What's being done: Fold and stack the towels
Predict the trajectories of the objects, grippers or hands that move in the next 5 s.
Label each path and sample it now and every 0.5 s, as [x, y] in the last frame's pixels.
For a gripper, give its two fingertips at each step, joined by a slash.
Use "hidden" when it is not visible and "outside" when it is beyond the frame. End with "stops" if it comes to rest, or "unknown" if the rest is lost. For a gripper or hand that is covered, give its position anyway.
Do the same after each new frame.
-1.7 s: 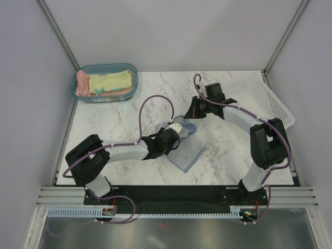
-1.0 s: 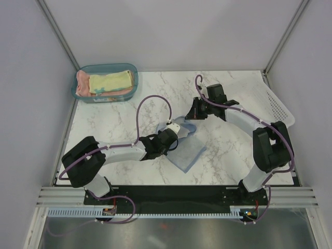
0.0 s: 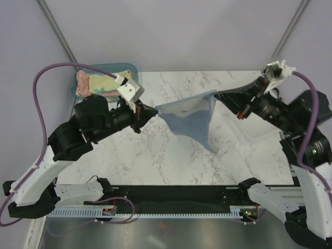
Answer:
blue bear-print towel: [191, 116] [177, 121] [167, 125] [167, 123] [166, 127] [165, 135] [165, 137] [165, 140] stops
robot's left gripper: [158, 110]/[158, 110] [159, 103]/[159, 103] [152, 87]/[152, 87] [154, 83]/[154, 83] [150, 101]/[150, 101] [148, 127]/[148, 127] [146, 132]/[146, 132] [147, 136]/[147, 136] [145, 145]/[146, 145] [139, 135]/[148, 138] [142, 128]/[149, 128]
robot's right gripper: [216, 92]/[216, 92] [213, 89]/[213, 89] [187, 86]/[187, 86] [192, 80]/[192, 80] [186, 102]/[186, 102] [187, 127]/[187, 127] [185, 141]/[185, 141] [185, 146]/[185, 146] [183, 157]/[183, 157] [183, 160]/[188, 157] [183, 144]/[189, 143]

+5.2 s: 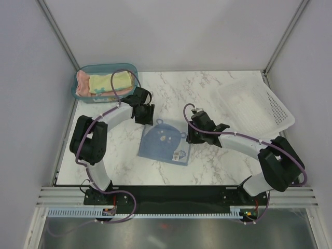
blue bear-print towel: [165, 142] [165, 141] [167, 138] [169, 136] stops
robot's left gripper: [146, 124]/[152, 124] [147, 117]/[151, 118] [147, 115]/[151, 115] [145, 120]/[151, 120] [144, 114]/[151, 114] [145, 116]/[151, 117] [142, 116]/[148, 117] [142, 117]/[148, 118] [145, 115]/[150, 116] [146, 116]/[150, 117] [147, 118]/[149, 119]
robot's right gripper: [187, 140]/[192, 139] [189, 126]/[191, 126] [190, 122]/[192, 122] [193, 113]/[197, 113] [183, 113]/[189, 112] [186, 110]/[191, 108] [185, 116]/[188, 115] [189, 116]/[190, 116] stops

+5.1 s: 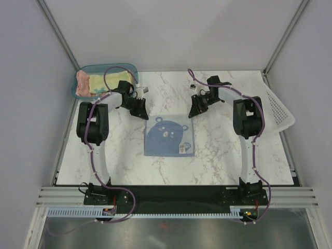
blue bear-print towel: [169, 135] [174, 127] [180, 103] [183, 116] [182, 134] [180, 126] [179, 116] stops
robot's left gripper: [148, 119]/[148, 119] [151, 115]/[151, 115] [154, 93]/[154, 93] [160, 107]/[160, 107] [156, 119]/[156, 119] [157, 103]/[157, 103] [159, 99]/[159, 99] [153, 96]/[159, 97] [166, 111]/[169, 111] [160, 140]/[162, 139] [152, 136]/[159, 135]
robot's right gripper: [189, 117]/[191, 116] [191, 113]/[191, 113] [203, 79]/[203, 79] [209, 100]/[209, 100] [200, 112]/[200, 112] [192, 100]/[192, 100] [196, 97]/[196, 97] [195, 91]/[200, 90] [193, 100]/[193, 100] [197, 133]/[197, 133] [196, 141]/[196, 141]

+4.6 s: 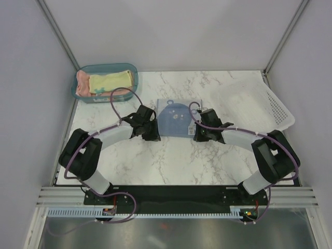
blue bear-print towel: [180, 118] [180, 118] [180, 118] [179, 120] [174, 126] [171, 129] [172, 130] stops
robot's left gripper: [158, 139]/[160, 139] [154, 135]/[160, 134] [154, 132]/[162, 131] [159, 134]/[159, 134] [150, 147]/[153, 146] [152, 130]/[159, 128] [152, 117]/[159, 115] [155, 113]/[161, 111] [156, 114]/[162, 112] [155, 113]/[161, 111] [156, 101]/[162, 101]
robot's right gripper: [195, 139]/[195, 139] [197, 137]/[197, 137] [194, 125]/[194, 125] [198, 123]/[198, 123] [196, 124]/[196, 124] [193, 137]/[198, 137] [196, 144]/[197, 144] [198, 147]/[201, 147] [197, 115]/[197, 115] [197, 116]/[197, 116] [190, 104]/[195, 103]

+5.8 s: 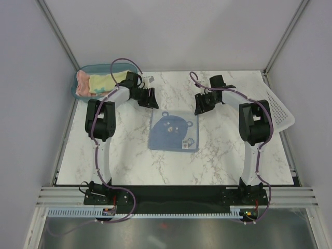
blue bear-print towel: [174, 131] [174, 131] [174, 131] [174, 130] [175, 129] [176, 132] [176, 136] [176, 138] [176, 139] stops
robot's left gripper: [154, 108]/[159, 108] [153, 110]/[157, 111] [155, 112]/[156, 112] [156, 110]/[156, 110] [156, 111]/[156, 111] [154, 117]/[154, 117] [153, 127]/[153, 127] [153, 134]/[153, 134] [152, 141]/[153, 141] [149, 135]/[154, 137] [151, 135]/[157, 136]
robot's right gripper: [195, 114]/[199, 113] [196, 114]/[198, 113] [196, 114]/[197, 114] [197, 112]/[197, 112] [198, 107]/[198, 107] [199, 117]/[199, 117] [201, 125]/[201, 125] [198, 136]/[198, 136] [201, 145]/[201, 145] [200, 139]/[206, 139] [197, 135]/[203, 136]

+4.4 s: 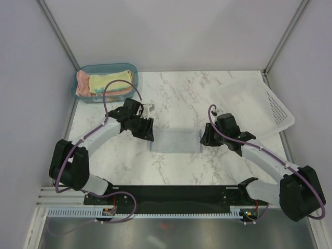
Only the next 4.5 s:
blue bear-print towel: [176, 141] [176, 141] [177, 139] [178, 136] stops
robot's left gripper: [148, 138]/[154, 140] [151, 135]/[157, 136] [155, 134]/[155, 134] [154, 132]/[155, 132] [153, 121]/[158, 122] [155, 133]/[160, 132] [151, 130]/[159, 129] [151, 139]/[159, 138] [156, 137]/[163, 136] [160, 136]/[160, 136]
robot's right gripper: [200, 141]/[205, 141] [197, 135]/[203, 136] [199, 133]/[199, 133] [200, 127]/[200, 127] [199, 119]/[201, 119] [198, 128]/[198, 128] [196, 128]/[196, 128] [197, 139]/[197, 139] [197, 135]/[197, 135] [197, 123]/[198, 123]

